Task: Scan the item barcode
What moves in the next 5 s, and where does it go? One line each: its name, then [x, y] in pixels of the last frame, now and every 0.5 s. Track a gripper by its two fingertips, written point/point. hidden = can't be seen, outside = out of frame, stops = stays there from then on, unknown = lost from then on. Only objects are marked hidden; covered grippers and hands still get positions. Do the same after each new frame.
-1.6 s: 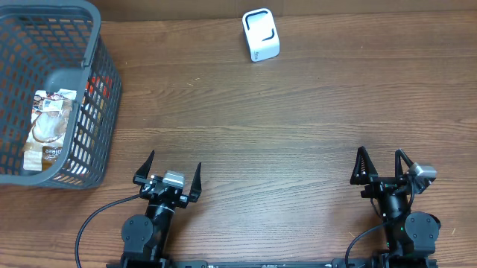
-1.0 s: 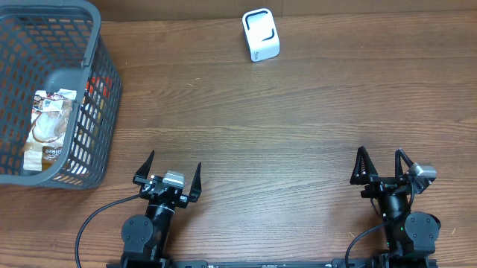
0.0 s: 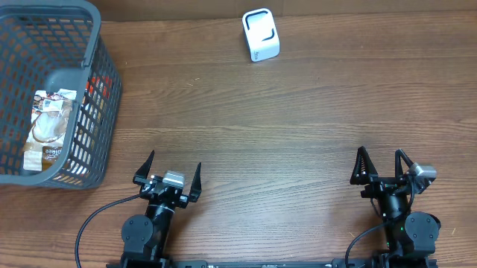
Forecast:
robot's left gripper: [157, 153]/[196, 164] [157, 153]/[196, 164] [157, 153]/[196, 164] [157, 153]/[196, 164] [157, 153]/[196, 164] [157, 153]/[196, 164] [157, 153]/[196, 164] [156, 154]/[195, 164] [145, 138]/[188, 150] [114, 67]/[166, 78] [98, 45]/[150, 47]

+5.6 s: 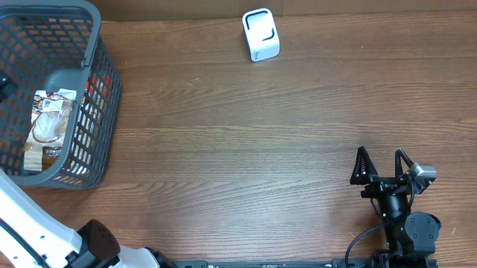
beige and brown snack pouch: [48, 130] [48, 130] [48, 130] [48, 130] [42, 120] [37, 109] [29, 104] [48, 80] [157, 92] [230, 112] [252, 135]
robot's left gripper: outside outside/[20, 77] [16, 116]/[53, 103] [41, 129]/[68, 118] [56, 125]/[56, 125] [16, 99]/[16, 99] [5, 96]/[5, 96] [1, 75]/[1, 75] [148, 84]/[148, 84] [228, 101]/[228, 101] [231, 123]/[257, 115]

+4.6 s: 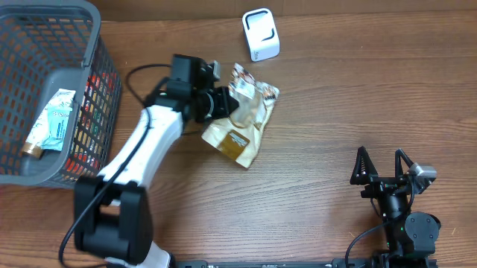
beige and brown snack pouch: [241, 116] [255, 139] stops
orange spaghetti pack: [89, 123] [89, 123] hidden [89, 123] [89, 123] [89, 123] [87, 119] [70, 108] [54, 97] [41, 79] [89, 61]
small teal packet: [57, 128] [57, 128] [57, 128] [57, 128] [57, 128] [58, 128] [62, 128] [66, 128] [69, 128] stops
robot's left gripper: [237, 107]/[237, 107] [227, 125]/[255, 116] [157, 58]/[195, 51] [6, 82]/[46, 56] [31, 101]/[65, 88] [65, 111]/[91, 103] [82, 118]/[108, 111] [90, 111]/[92, 111] [65, 99]/[67, 98] [25, 58]/[27, 57] [91, 34]/[94, 34]

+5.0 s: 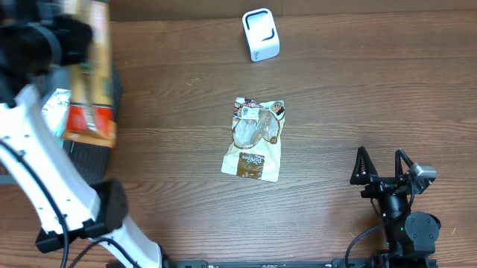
beige and brown snack pouch: [255, 139] [255, 139] [265, 141] [271, 142] stops
orange spaghetti pack: [89, 61] [192, 97] [210, 119] [221, 132] stops
small teal packet: [70, 128] [70, 128] [70, 128] [70, 128] [70, 128] [70, 128] [70, 128] [70, 129] [70, 130] [62, 118] [93, 90]
robot's left gripper: [91, 34]/[94, 34] [195, 82]/[197, 82] [216, 111]/[218, 111] [202, 108]/[235, 106] [35, 46]/[86, 26] [15, 133]/[47, 103] [44, 134]/[76, 116] [54, 130]/[86, 116] [68, 131]/[85, 124] [73, 124]/[75, 123] [23, 56]/[25, 55]

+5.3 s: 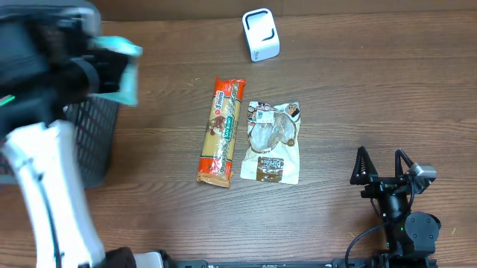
small teal packet: [118, 71] [177, 100] [236, 129] [248, 135] stops
white tube with gold cap: hidden hidden [48, 122] [48, 122] [48, 122] [48, 122] [48, 122] [49, 122] [56, 120] [54, 105] [15, 51]
robot's left gripper: [126, 62]/[128, 62] [242, 106]/[243, 107] [245, 127]/[266, 127] [208, 63]/[241, 61] [12, 68]/[57, 45] [22, 79]/[64, 69] [12, 95]/[52, 85] [35, 120]/[70, 111] [58, 120]/[59, 120] [68, 107]/[69, 107] [9, 40]/[10, 40]

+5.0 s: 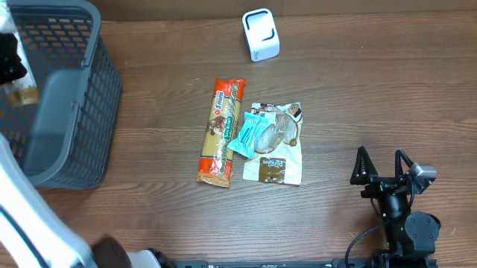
white tube with gold cap: [15, 51] [135, 65] [180, 108] [197, 132] [200, 139] [193, 141] [188, 141] stops
robot's left gripper: [9, 40]/[10, 40] [146, 62]/[146, 62] [188, 112]/[188, 112] [202, 138]/[204, 138] [198, 144]/[231, 142] [182, 93]/[221, 91] [157, 89]/[197, 82] stops
robot's right gripper: [362, 149]/[397, 149] [362, 149]/[397, 149] [362, 149]/[397, 149] [362, 149]/[397, 149] [362, 149]/[397, 149] [363, 148]/[398, 149] [354, 151]/[389, 145] [339, 137]/[372, 127] [329, 97]/[358, 101] [305, 124]/[328, 131] [277, 136]/[299, 139]

